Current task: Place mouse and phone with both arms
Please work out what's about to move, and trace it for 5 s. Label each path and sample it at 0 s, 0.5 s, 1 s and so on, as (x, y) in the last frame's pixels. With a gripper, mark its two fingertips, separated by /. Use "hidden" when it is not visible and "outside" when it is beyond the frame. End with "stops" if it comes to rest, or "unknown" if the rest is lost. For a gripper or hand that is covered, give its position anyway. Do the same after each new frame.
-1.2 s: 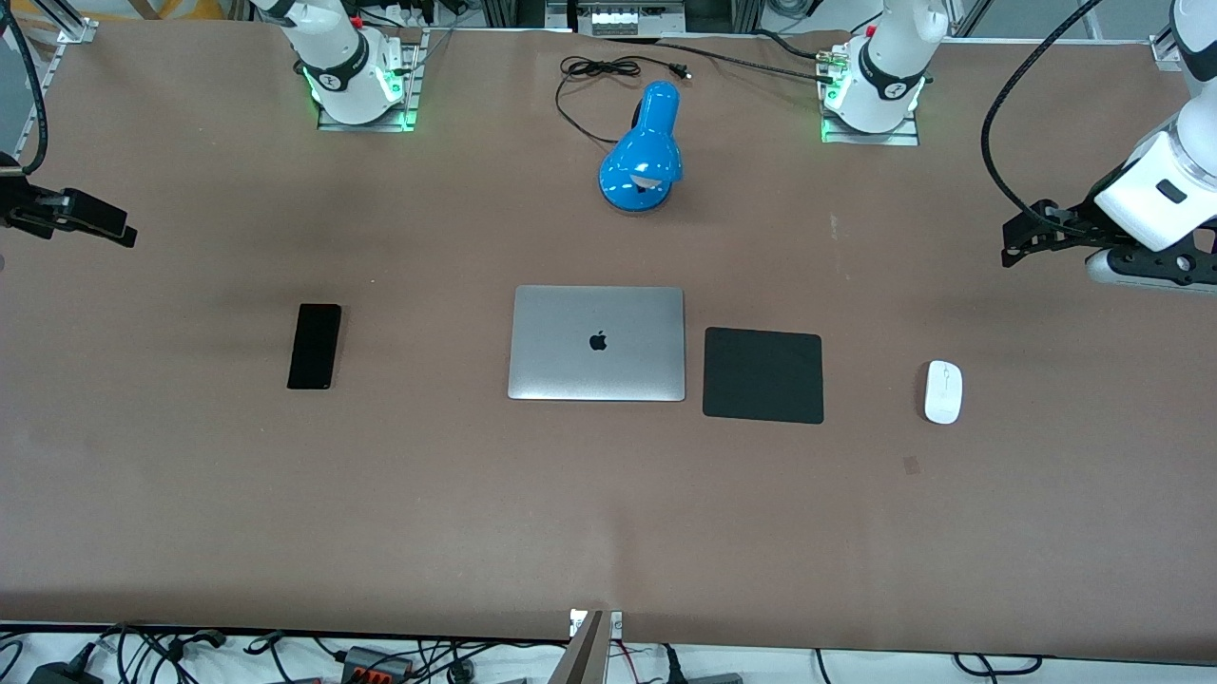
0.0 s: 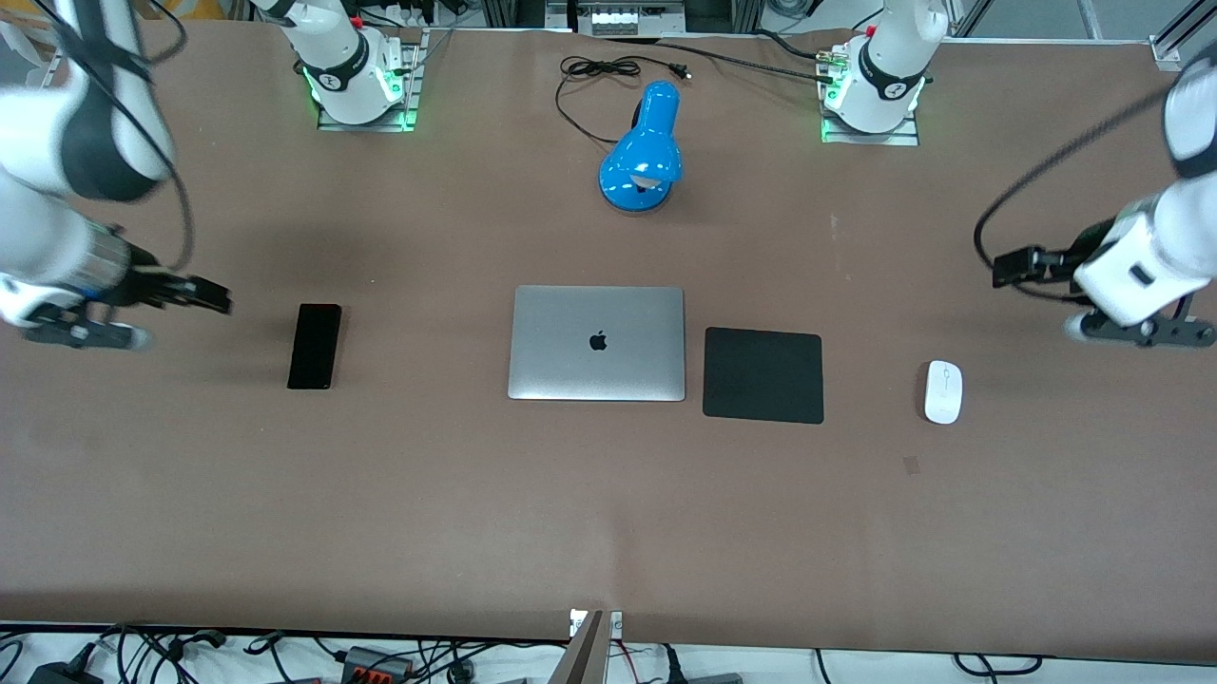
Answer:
black smartphone: (316, 346) (316, 346) (316, 346) (316, 346) (316, 346) (352, 348) (441, 343) (458, 346) stops
white computer mouse: (943, 391) (943, 391) (943, 391) (943, 391) (943, 392) (953, 394) (954, 379) (848, 369) hidden hidden hidden
robot's left gripper: (996, 281)/(1066, 286) (967, 370)/(1027, 378) (932, 393)/(985, 405) (918, 387)/(968, 400) (919, 392)/(954, 400) (930, 397)/(963, 405) (941, 375)/(979, 382) (812, 375)/(848, 374) (755, 381)/(787, 377) (755, 382)/(789, 378) (755, 393)/(807, 390)
robot's right gripper: (164, 302)/(224, 306) (256, 333)/(305, 336) (284, 337)/(330, 338) (294, 339)/(340, 337) (298, 340)/(336, 339) (328, 344)/(367, 341) (438, 329)/(476, 331) (440, 337)/(478, 337) (412, 348)/(460, 350) (169, 297)/(233, 309) (44, 236)/(111, 255)

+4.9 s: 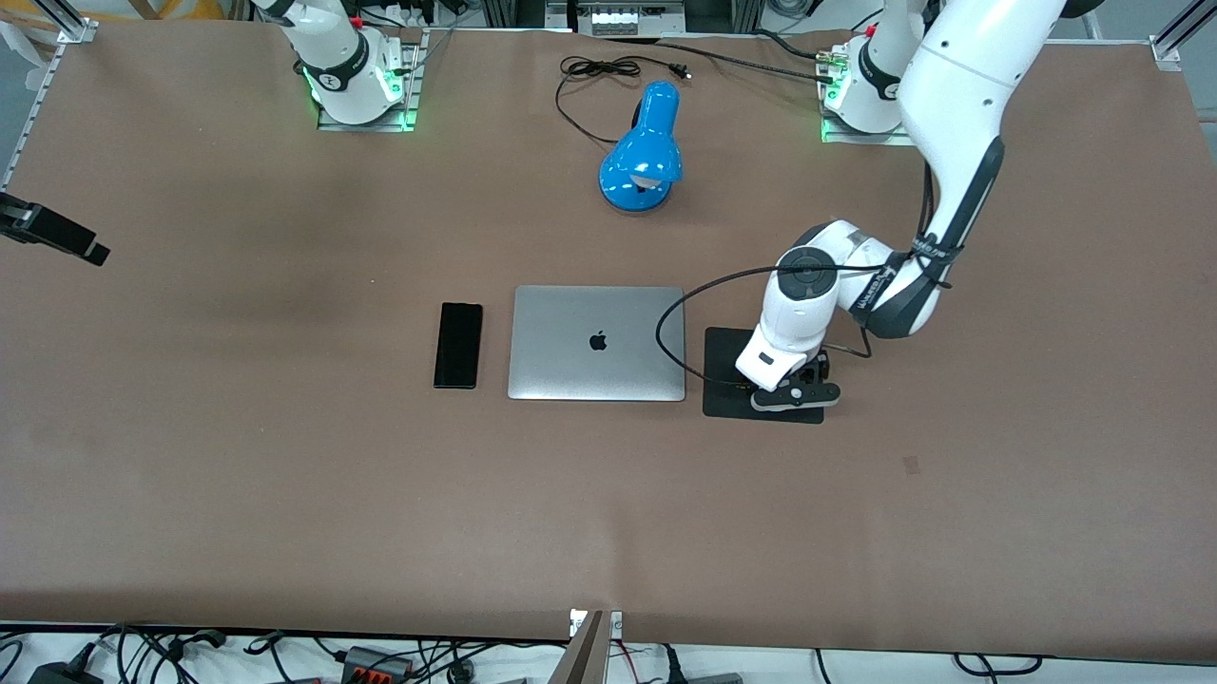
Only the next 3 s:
robot's left gripper: (748, 388)/(798, 384) (828, 373)/(892, 377) (922, 341)/(991, 341) (996, 294)/(1074, 294) (998, 285)/(1076, 287) (999, 256)/(1078, 261) (996, 257)/(1075, 262)
robot's right gripper: (33, 238)/(102, 258) (63, 245)/(135, 255) (60, 245)/(134, 252) (55, 243)/(129, 249) stops

